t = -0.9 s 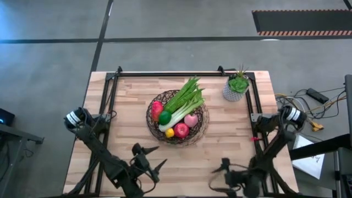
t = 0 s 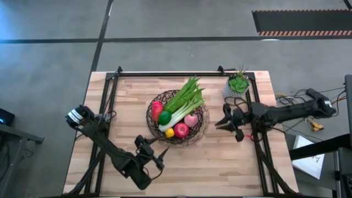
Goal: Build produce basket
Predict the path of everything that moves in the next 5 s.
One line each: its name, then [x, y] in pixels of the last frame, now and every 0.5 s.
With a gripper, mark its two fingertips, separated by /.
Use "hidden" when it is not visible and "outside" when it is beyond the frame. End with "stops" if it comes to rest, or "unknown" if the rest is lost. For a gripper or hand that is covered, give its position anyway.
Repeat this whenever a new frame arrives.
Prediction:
robot's left gripper: [161, 138]/[169, 148] [152, 119]/[158, 125] [143, 104]/[145, 106] [139, 105]/[139, 105] [139, 108]/[139, 108] [139, 108]/[139, 108] [139, 108]/[139, 108] [140, 111]/[140, 111] [140, 116]/[140, 116] [142, 117]/[142, 117] [143, 118]/[143, 118]
robot's right gripper: [218, 127]/[217, 125] [219, 122]/[219, 122] [223, 115]/[223, 114] [222, 118]/[222, 117] [224, 111]/[224, 111] [224, 107]/[224, 107] [223, 118]/[223, 118] [224, 121]/[224, 121] stops

